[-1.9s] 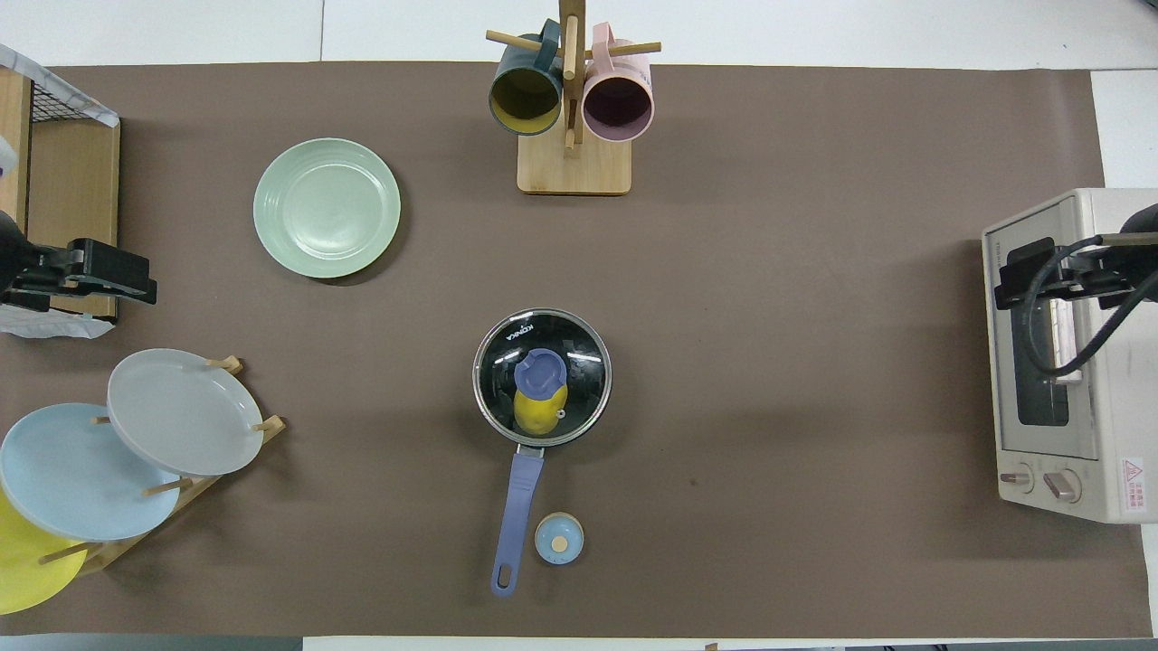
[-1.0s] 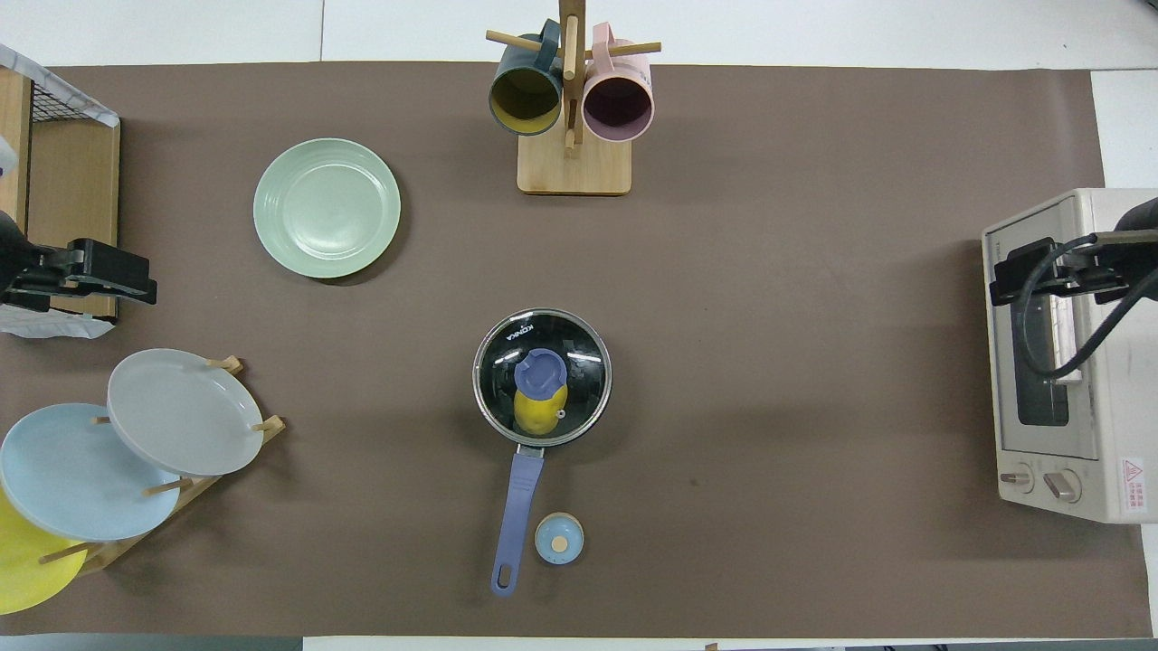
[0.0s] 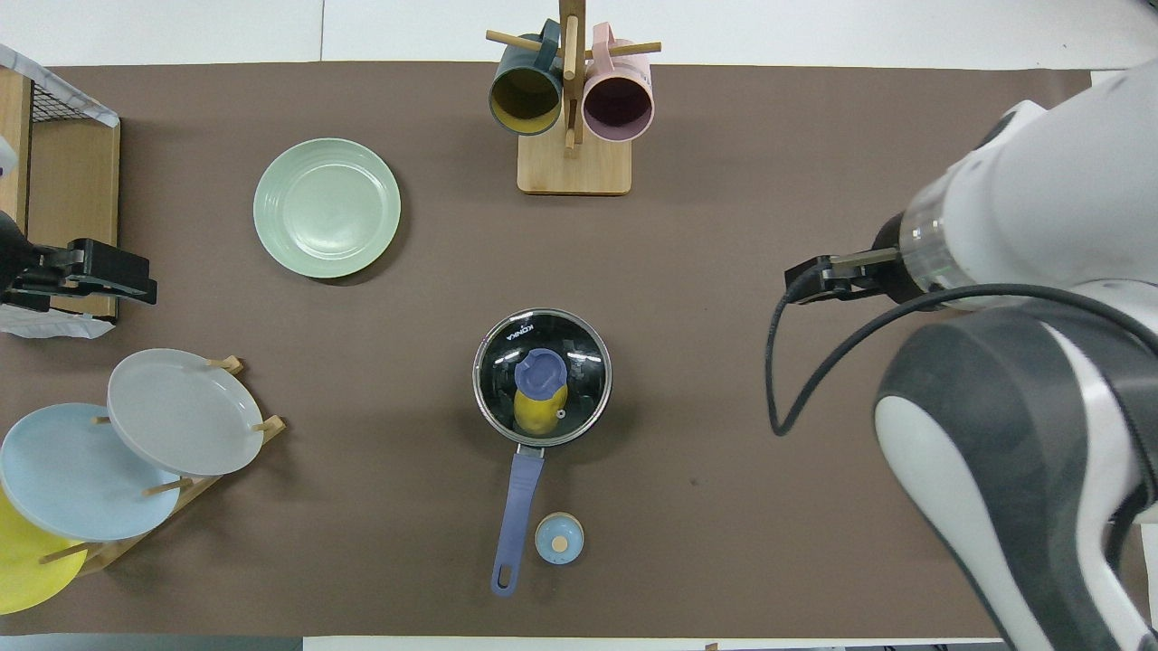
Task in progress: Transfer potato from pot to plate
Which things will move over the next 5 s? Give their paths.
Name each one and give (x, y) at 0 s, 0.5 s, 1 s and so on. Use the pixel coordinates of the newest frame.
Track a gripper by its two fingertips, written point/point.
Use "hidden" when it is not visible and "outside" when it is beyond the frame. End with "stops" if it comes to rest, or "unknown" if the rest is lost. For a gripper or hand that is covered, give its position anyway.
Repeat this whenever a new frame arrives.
glass lid with blue knob: (541, 376) (541, 376) (541, 376) (541, 376) (541, 376) (541, 376) (541, 376) (571, 348) (664, 297) (777, 270) (886, 275)
robot's right gripper: (904, 282)/(809, 293) (730, 302)/(642, 308) (617, 308)/(533, 312) (575, 341)/(500, 353) (575, 360)/(503, 375) (573, 364)/(504, 381) (565, 364)/(518, 377) (583, 343)/(533, 357) (723, 272)/(668, 289) (873, 237)/(822, 258) (932, 249)/(885, 266)

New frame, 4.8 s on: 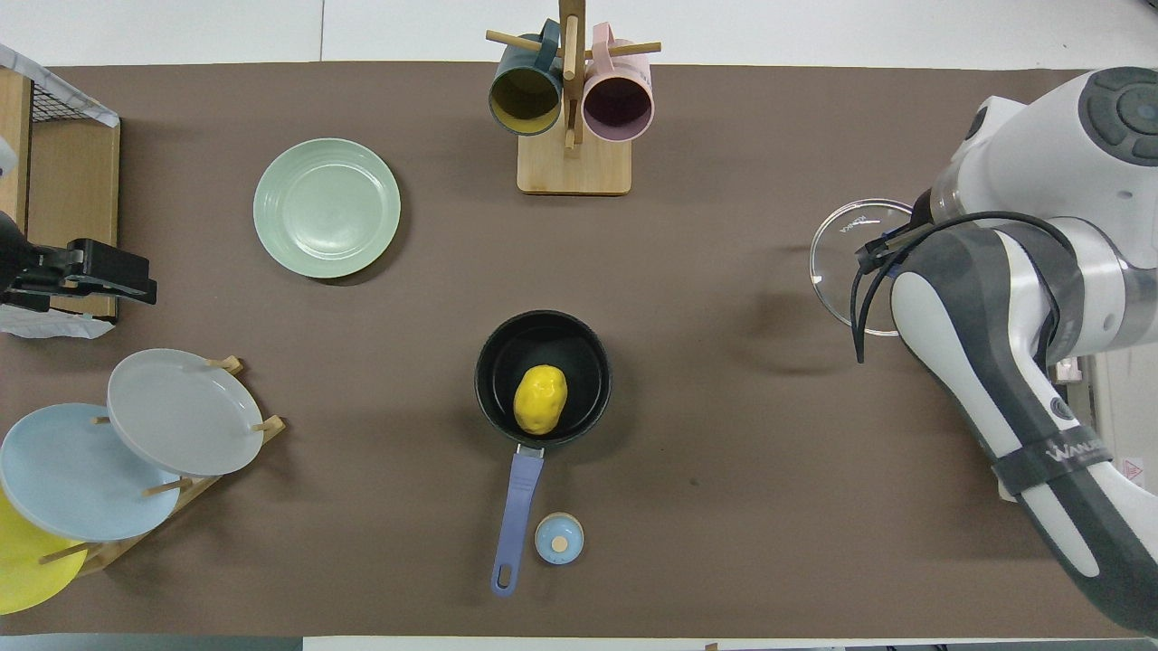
glass lid with blue knob: (878, 268) (898, 287) (893, 294) stops
yellow potato: (539, 400) (539, 400) (539, 400) (539, 400) (539, 400) (539, 400) (539, 400) hidden hidden hidden (532, 365)
robot's left gripper: (144, 291)/(42, 298) (150, 291)/(49, 298) (255, 290)/(154, 290) (469, 346)/(379, 335) (547, 394)/(472, 381) (554, 402)/(485, 390) (576, 398)/(509, 391) (578, 401)/(512, 395) (572, 405)/(525, 399) (569, 400)/(527, 395) (554, 364)/(506, 361)
robot's right gripper: (923, 242)/(874, 261) (937, 264)/(892, 279) (925, 281)/(882, 294) (969, 255)/(900, 276) (1065, 258)/(977, 282) (1109, 268)/(1010, 286) (1098, 295)/(998, 302) (1101, 308)/(1001, 314) (1112, 306)/(1013, 310) stops

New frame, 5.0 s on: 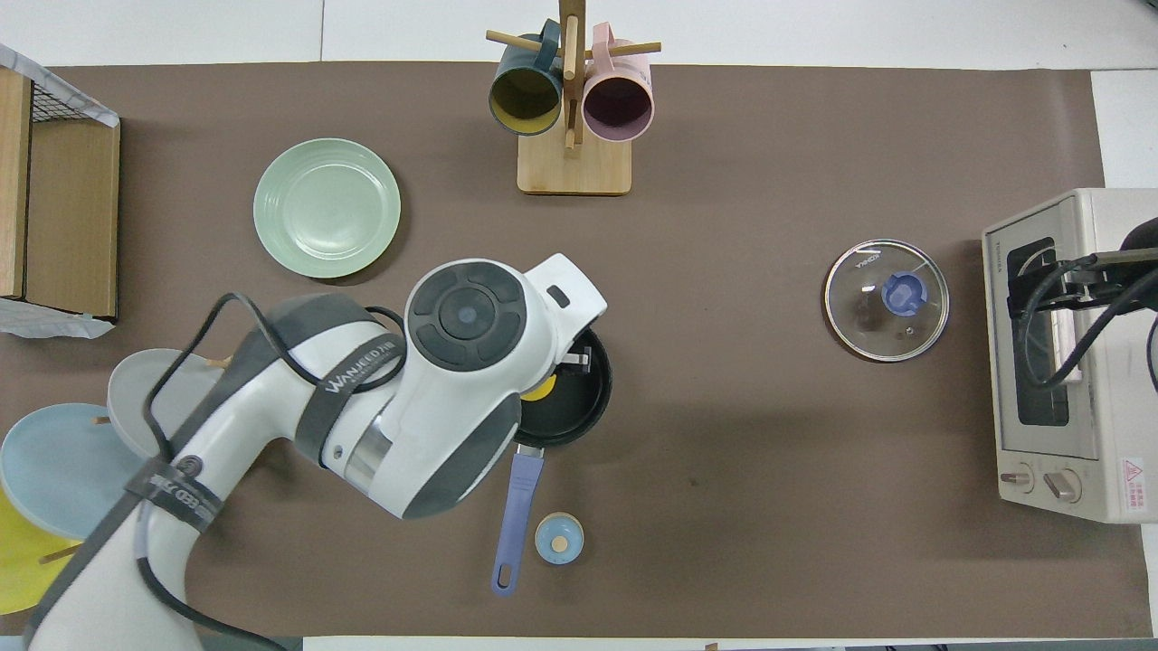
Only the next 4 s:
yellow potato: (532, 365) (349, 228) (336, 218) (331, 216) stops
robot's left gripper: (551, 360)/(502, 357) (371, 222)/(320, 224) (331, 196)/(289, 199) (337, 212)/(297, 215) (319, 165)/(251, 171) (182, 184)/(86, 193) (167, 290)/(68, 300) (148, 311)/(46, 322) (145, 312)/(44, 322)

